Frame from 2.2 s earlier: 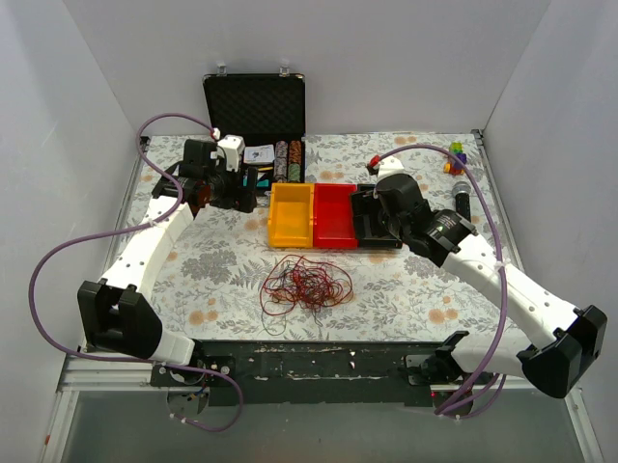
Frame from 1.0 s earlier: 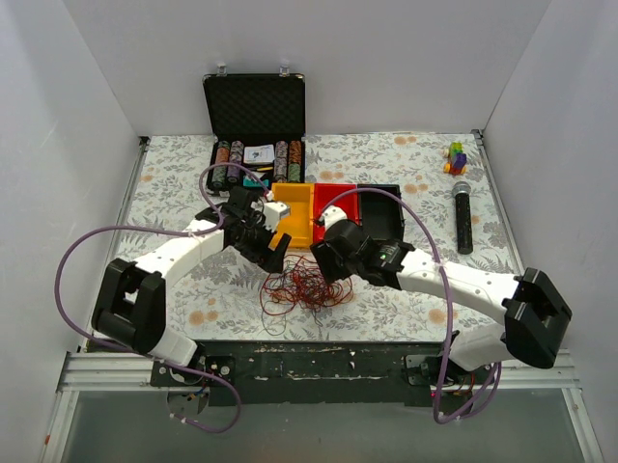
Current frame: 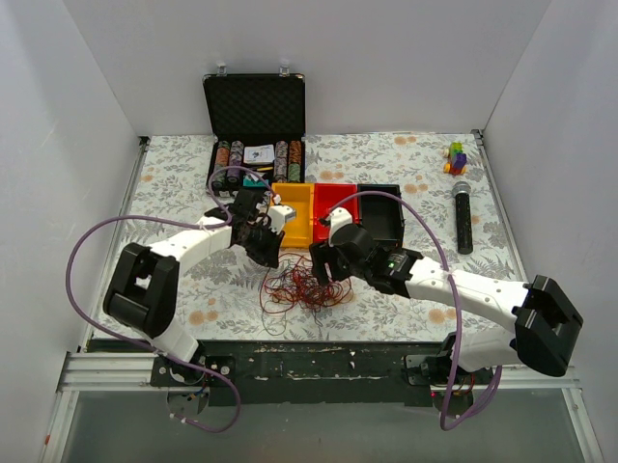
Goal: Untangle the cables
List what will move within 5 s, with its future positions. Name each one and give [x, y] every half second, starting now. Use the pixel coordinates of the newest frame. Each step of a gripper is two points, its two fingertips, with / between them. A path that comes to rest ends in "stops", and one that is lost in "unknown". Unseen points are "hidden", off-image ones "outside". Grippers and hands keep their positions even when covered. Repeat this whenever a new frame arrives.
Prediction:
tangle of red and black wires: [306, 287] [305, 289] [312, 294] [330, 303] stops
red cable: [302, 284] [291, 264] [281, 224] [268, 121] [269, 127] [266, 141] [264, 165] [285, 167] [287, 162] [288, 156] [288, 165]
thin black cable: [304, 287] [304, 287] [311, 290] [326, 296] stops
robot's left gripper: [277, 265]/[278, 266] [280, 244]/[281, 245] [275, 189]/[277, 191] [221, 86]/[225, 87] [219, 84]/[223, 85] [221, 83]/[225, 84] [251, 117]/[254, 118] [254, 112]/[257, 113] [265, 109]/[268, 110] [271, 96]/[274, 97] [270, 125]/[272, 126]
robot's right gripper: [312, 271]/[335, 259] [286, 280]/[311, 266] [306, 290]/[321, 282] [327, 303]/[346, 295] [321, 293]/[343, 283] [307, 253]/[335, 238] [317, 252]/[346, 237] [327, 255]/[356, 240] [332, 258]/[361, 245] [336, 262]/[365, 249] [338, 263]/[366, 250]

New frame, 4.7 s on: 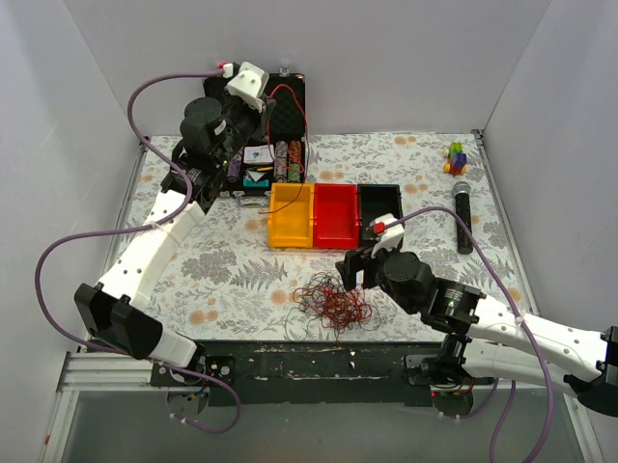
red cable: [289, 154] [288, 174] [287, 192] [288, 199] [291, 205] [290, 208] [290, 210] stops
robot's left gripper: [272, 99]/[274, 101] [260, 139]/[262, 140] [265, 161]/[268, 162] [271, 162]/[273, 163] [277, 182]/[279, 184] [284, 190]/[287, 192] [272, 198]/[299, 219] [256, 156]/[291, 171] [278, 188]/[295, 193] [278, 183]/[289, 187] [281, 203]/[282, 204]

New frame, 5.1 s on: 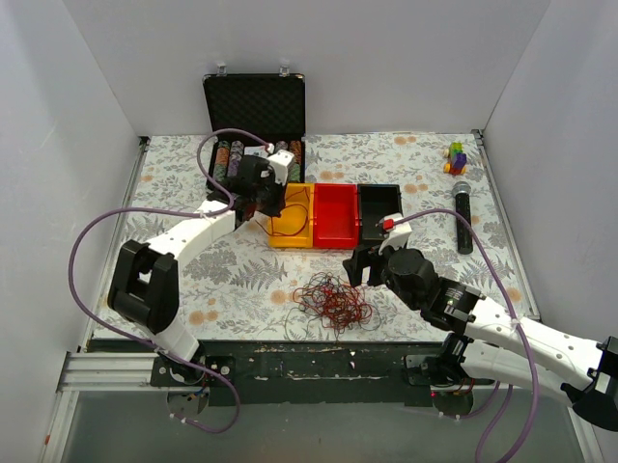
robot's left gripper: [283, 205]/[285, 206] [284, 212]/[286, 213] [277, 195]/[304, 208] [271, 184]/[301, 198] [246, 237]/[266, 255] [250, 234]/[265, 253] [257, 240]/[258, 241] [267, 205]/[268, 207] [283, 206]/[284, 208] [285, 211]/[287, 213] [276, 201]/[293, 213]

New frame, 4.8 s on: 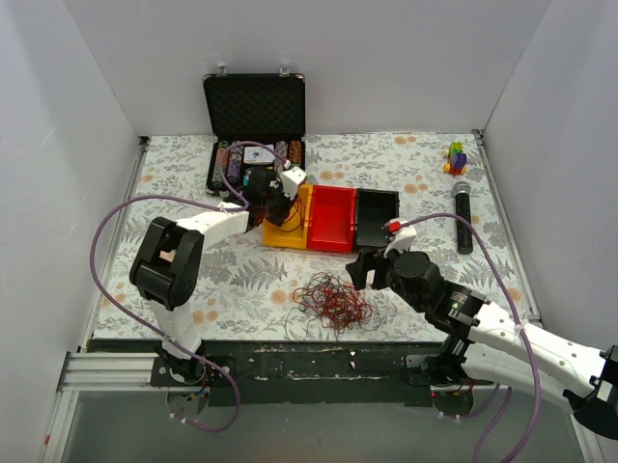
thin black cable: [329, 296] [329, 296] [329, 296] [329, 296] [329, 296] [329, 296] [329, 296] [329, 296] [328, 293] [331, 276] [333, 247]
robot's left gripper: [282, 211]/[287, 215] [272, 190]/[294, 203] [272, 194]/[284, 202] [264, 191]/[284, 202] [261, 183]/[289, 201] [262, 204]/[286, 226] [299, 248]/[313, 276] [322, 269]/[335, 292] [332, 275]/[334, 278] [344, 245]/[345, 247] [346, 212]/[347, 215]
robot's right gripper: [347, 265]/[374, 256] [347, 265]/[374, 256] [347, 267]/[374, 259] [356, 261]/[381, 258] [365, 265]/[380, 264] [370, 261]/[385, 260] [368, 254]/[387, 253] [372, 261]/[391, 260] [371, 261]/[390, 260] [367, 264]/[388, 263] [362, 265]/[383, 263]

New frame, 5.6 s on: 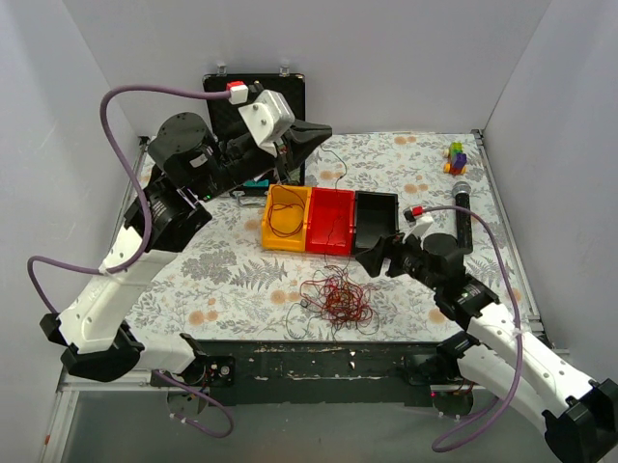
thin black cable: [335, 198] [335, 211] [334, 225] [334, 239] [338, 229] [343, 219] [356, 215] [360, 221] stops
robot's left gripper: [332, 129]/[334, 131] [330, 124]/[332, 126] [329, 122]/[331, 124] [304, 130]/[325, 156] [299, 189]/[324, 223] [285, 188]/[309, 218] [284, 189]/[306, 217] [283, 188]/[304, 218] stops
robot's right gripper: [357, 255]/[379, 249] [325, 252]/[345, 237] [324, 248]/[325, 247] [329, 210]/[329, 210] [336, 153]/[336, 153] [323, 160]/[323, 160] [355, 169]/[355, 169] [364, 179]/[364, 179] [358, 179]/[358, 179] [369, 185]/[369, 185] [363, 190]/[363, 190]

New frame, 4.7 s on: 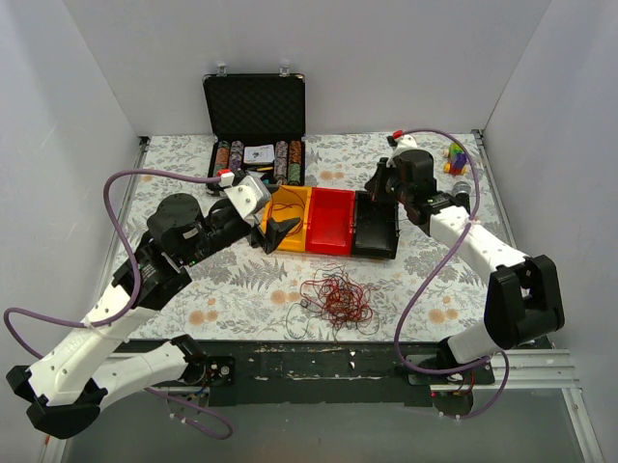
thin black cable: [360, 223] [359, 226] [359, 229] [357, 231] [357, 231] [357, 231] [357, 232] [361, 230] [371, 222] [373, 224] [373, 229]
robot's right gripper: [367, 185]/[367, 185] [368, 200]/[368, 200] [373, 202]/[377, 203] [373, 193]/[386, 195] [333, 222]/[351, 219] [344, 236]/[363, 232] [350, 238]/[369, 235] [371, 217]/[371, 217] [387, 190]/[387, 190] [379, 199]/[379, 199] [377, 211]/[377, 211]

